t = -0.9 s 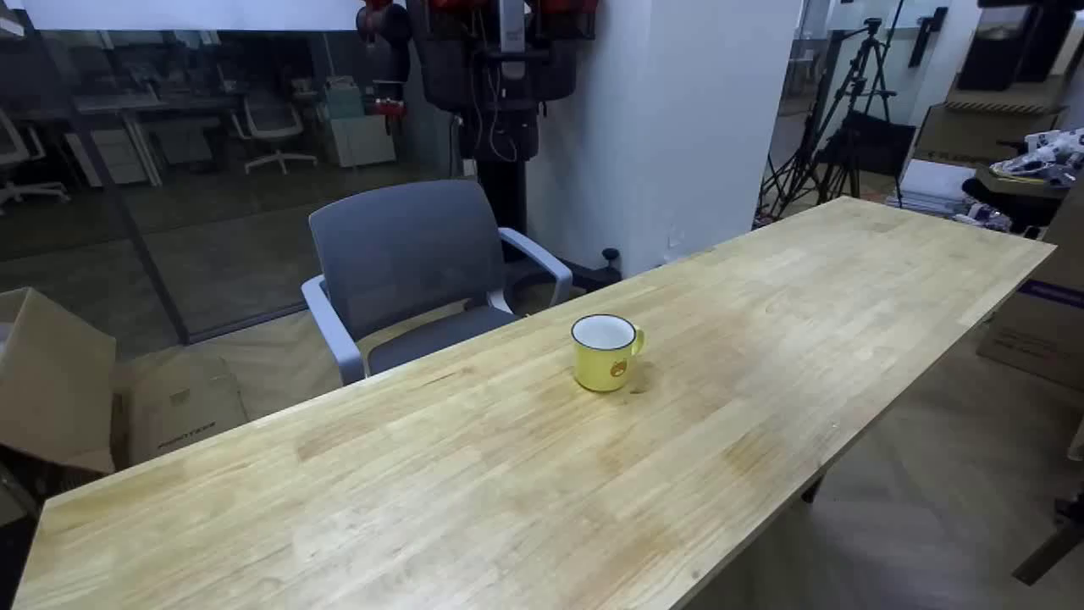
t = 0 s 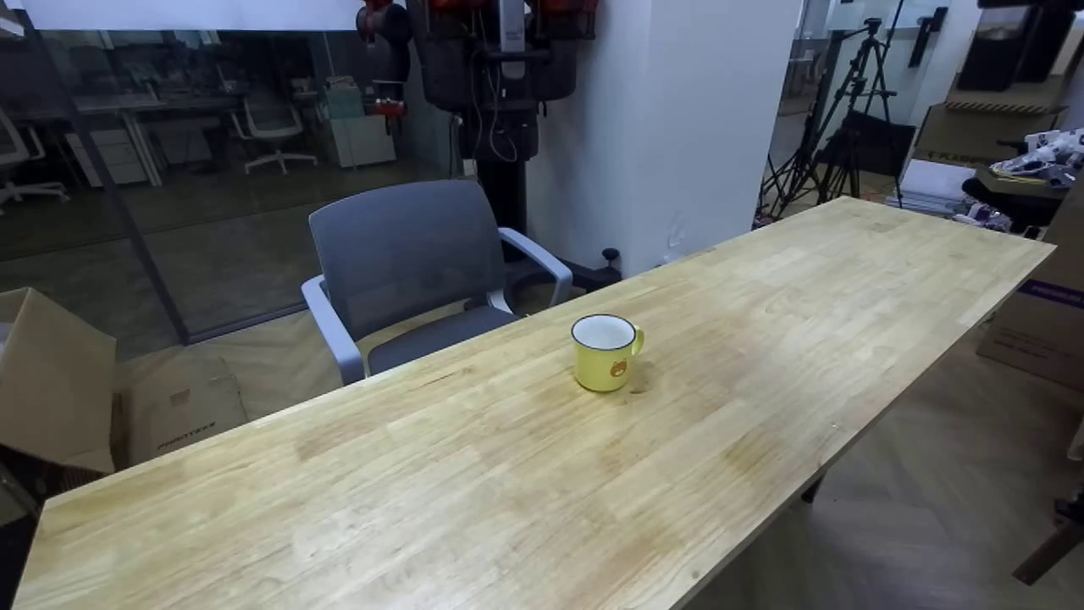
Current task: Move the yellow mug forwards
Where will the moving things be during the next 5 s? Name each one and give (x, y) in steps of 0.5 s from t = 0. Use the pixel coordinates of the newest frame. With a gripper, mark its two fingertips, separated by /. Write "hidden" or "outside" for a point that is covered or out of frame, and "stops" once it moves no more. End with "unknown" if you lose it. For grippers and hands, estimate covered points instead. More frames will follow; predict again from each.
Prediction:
gripper: (1020, 76)/(981, 83) (952, 60)/(908, 86) (838, 139)/(797, 171) (821, 154)/(783, 187) (771, 207)/(766, 242) (765, 214)/(760, 250) (687, 263)/(686, 301) (648, 283)/(647, 321) (638, 303)/(638, 342) (613, 329)/(616, 368) (596, 346)/(599, 372)

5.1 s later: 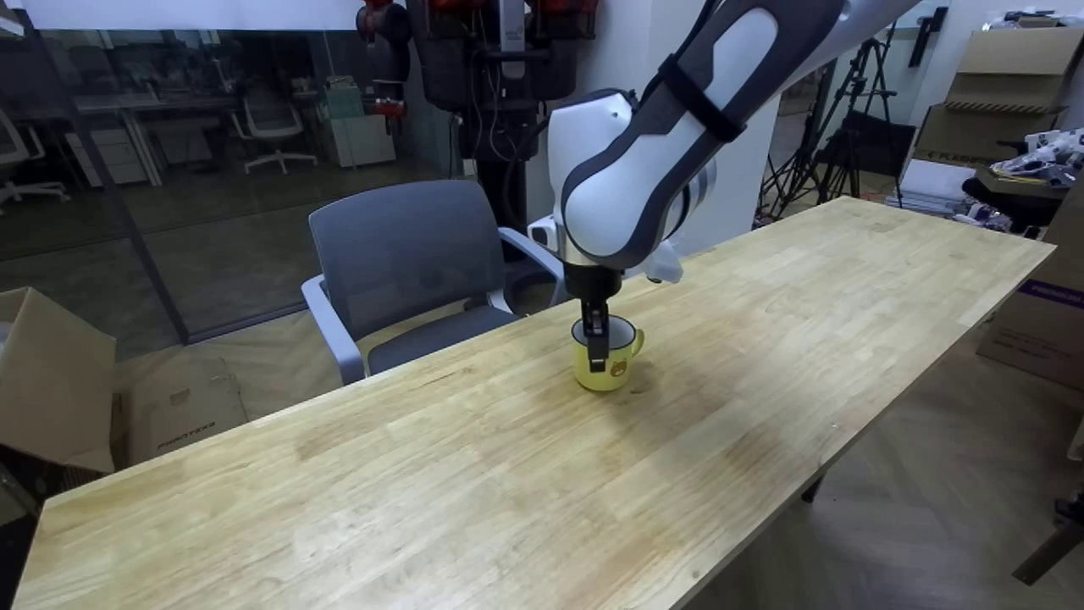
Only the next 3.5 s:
yellow mug: (605, 352) (592, 352) (606, 352) (622, 351) (637, 353) (655, 371) (672, 389) (686, 403)
gripper: (594, 349)/(596, 370) (593, 360)/(593, 365) (593, 361)/(594, 366) (589, 355)/(587, 359) (629, 360)/(626, 365) (671, 395)/(667, 399) (675, 404)/(669, 411) (684, 390)/(661, 416)

